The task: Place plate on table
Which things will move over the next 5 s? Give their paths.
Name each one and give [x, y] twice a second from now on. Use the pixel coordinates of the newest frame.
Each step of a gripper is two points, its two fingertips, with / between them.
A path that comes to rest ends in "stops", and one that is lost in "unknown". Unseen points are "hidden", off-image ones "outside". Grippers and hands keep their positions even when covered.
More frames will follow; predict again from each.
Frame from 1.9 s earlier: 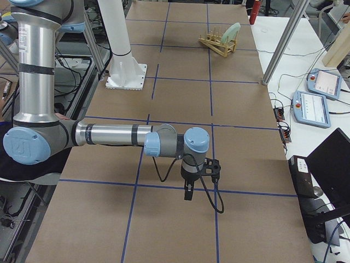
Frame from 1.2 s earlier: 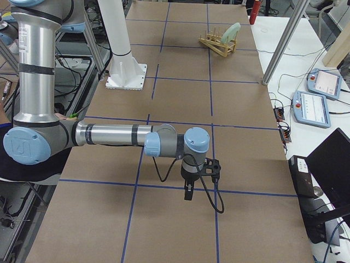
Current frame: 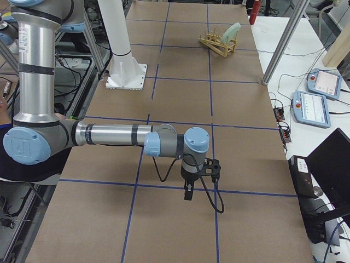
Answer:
pale green plate: [230, 33] [230, 33] [230, 33] [230, 33] [230, 33] [230, 33] [230, 33] [230, 33] [231, 25] [231, 15] [224, 11]
robot's left gripper: outside [228, 7]/[236, 4] [224, 19]/[231, 17] [226, 24]/[233, 22] [229, 27]/[236, 25] [231, 29]/[235, 28] [232, 30]/[235, 29] [232, 30]/[234, 30] [234, 24]/[234, 24] [235, 10]/[235, 9] [229, 1]/[229, 1]

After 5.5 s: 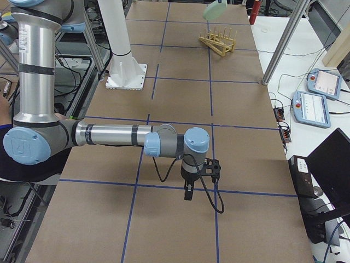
pale green plate: [215, 9] [210, 19] [206, 29] [202, 38] [200, 45] [198, 52] [198, 59] [198, 65] stops
robot's left gripper: [218, 6]/[219, 6] [210, 18]/[210, 18] [206, 30]/[206, 30] [199, 43]/[199, 43] [193, 52]/[193, 53] [192, 61]/[191, 61] [192, 64]/[191, 65] [196, 59]/[191, 67] [203, 38]/[199, 47] [211, 18]/[209, 24] outside/[211, 6]

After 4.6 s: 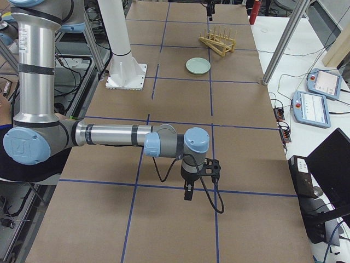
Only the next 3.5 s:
robot's left gripper: [213, 12]/[211, 19] outside/[209, 3] outside/[200, 1] outside/[198, 3] [198, 0]/[198, 4] outside/[194, 1] stops

